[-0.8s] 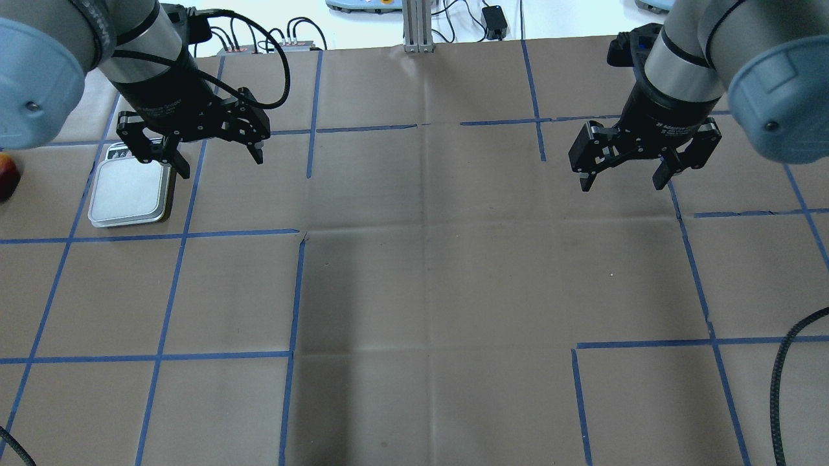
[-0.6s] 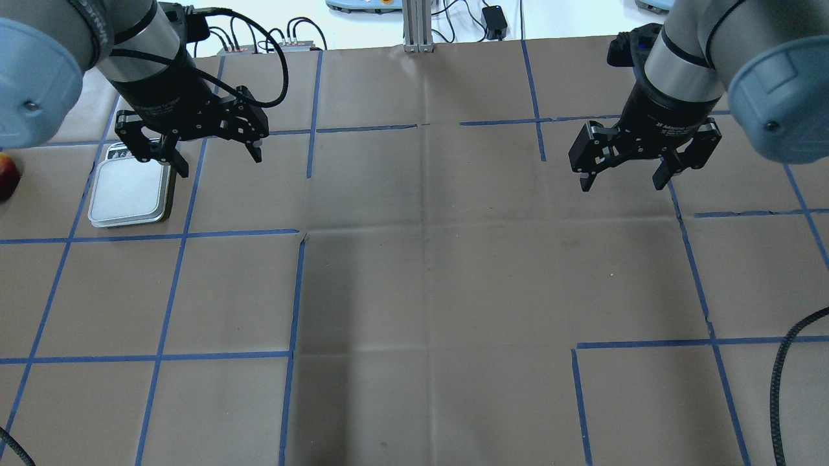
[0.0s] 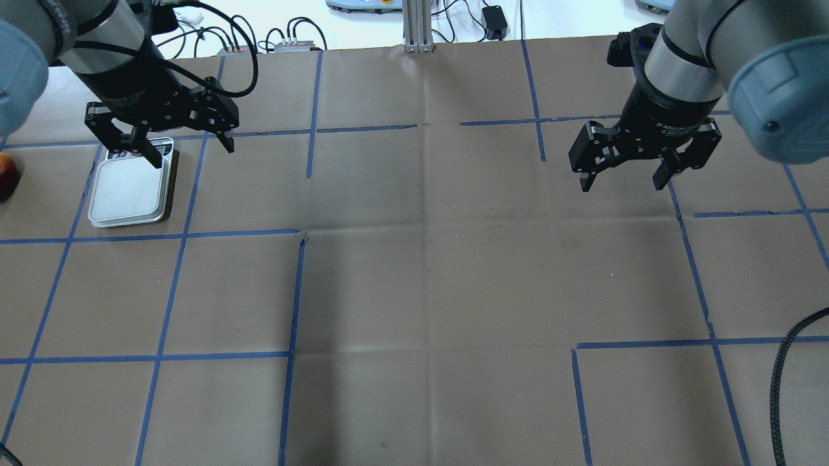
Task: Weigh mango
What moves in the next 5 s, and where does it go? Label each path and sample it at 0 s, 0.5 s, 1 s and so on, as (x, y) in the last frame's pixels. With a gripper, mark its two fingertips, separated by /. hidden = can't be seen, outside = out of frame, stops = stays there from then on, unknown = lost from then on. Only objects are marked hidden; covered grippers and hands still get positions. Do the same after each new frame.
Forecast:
red mango: (3, 176) (3, 176) (3, 176) (3, 176) (3, 176) (3, 176) (3, 176) (0, 170) hidden (47, 137) (103, 161)
robot's left gripper: (164, 163)/(229, 149) (78, 150)/(139, 136) outside/(16, 130) outside outside outside outside/(8, 184) outside/(0, 182) outside (14, 145)/(45, 137) (101, 173)/(132, 164)

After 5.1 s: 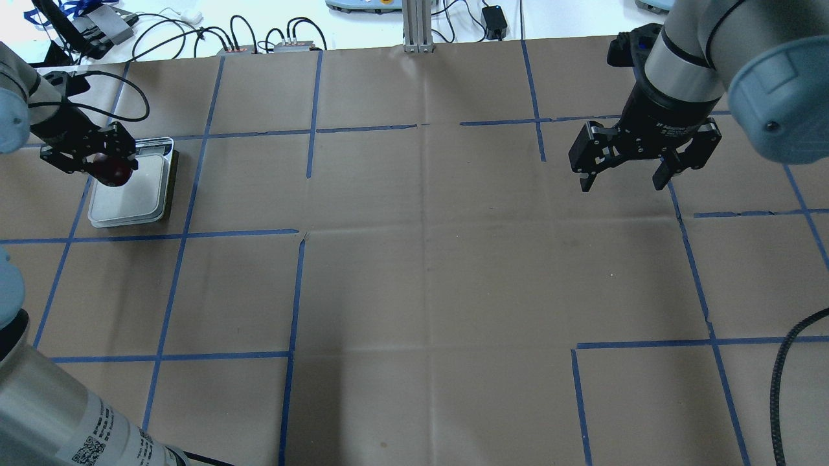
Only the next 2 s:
red mango: (111, 164) (114, 182) stops
robot's left gripper: (105, 177)/(136, 167) (104, 197)/(136, 188) (67, 174)/(115, 162) (66, 154)/(123, 139) (158, 163)/(220, 147)

